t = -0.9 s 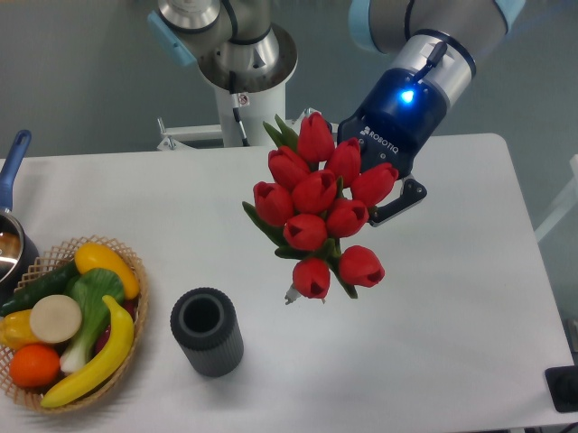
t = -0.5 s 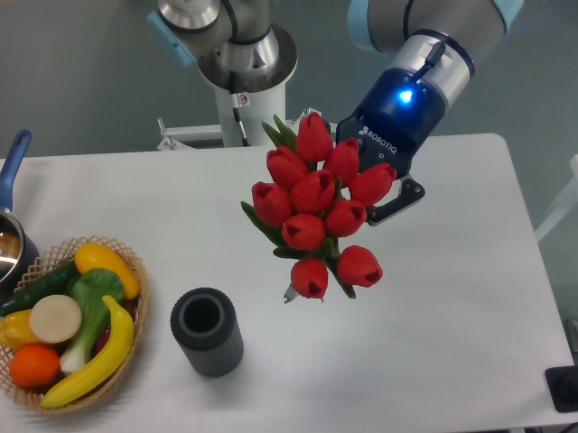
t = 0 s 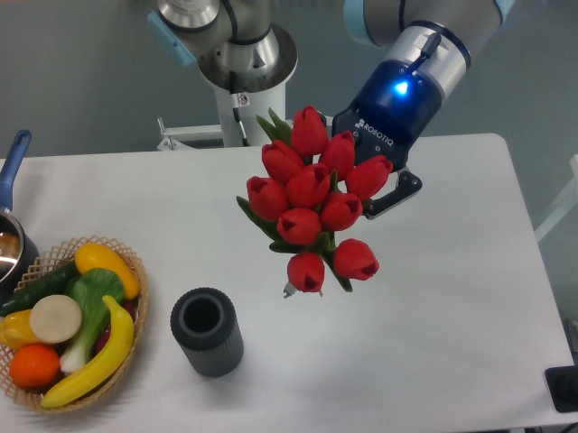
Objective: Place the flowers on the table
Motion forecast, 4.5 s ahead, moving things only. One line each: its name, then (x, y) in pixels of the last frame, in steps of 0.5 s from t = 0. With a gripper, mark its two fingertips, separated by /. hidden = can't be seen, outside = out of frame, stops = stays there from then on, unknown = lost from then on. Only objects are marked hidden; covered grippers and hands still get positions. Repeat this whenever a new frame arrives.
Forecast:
bouquet of red tulips: (315, 199) (339, 224) (391, 240) (393, 251) (375, 266) (370, 279) (364, 292) (361, 299) (360, 301) (359, 303)
dark ribbed cylindrical vase: (207, 331) (207, 331) (207, 331) (207, 331) (207, 331) (207, 331) (207, 331) (207, 326) (206, 319) (206, 313)
gripper: (322, 236)/(291, 214) (352, 250)/(320, 234) (424, 231)/(393, 228) (414, 231)/(389, 228) (399, 248)/(377, 243) (382, 267)/(362, 260) (381, 277)/(360, 269) (416, 283)/(368, 269) (447, 257)/(393, 247) (476, 239)/(421, 225)

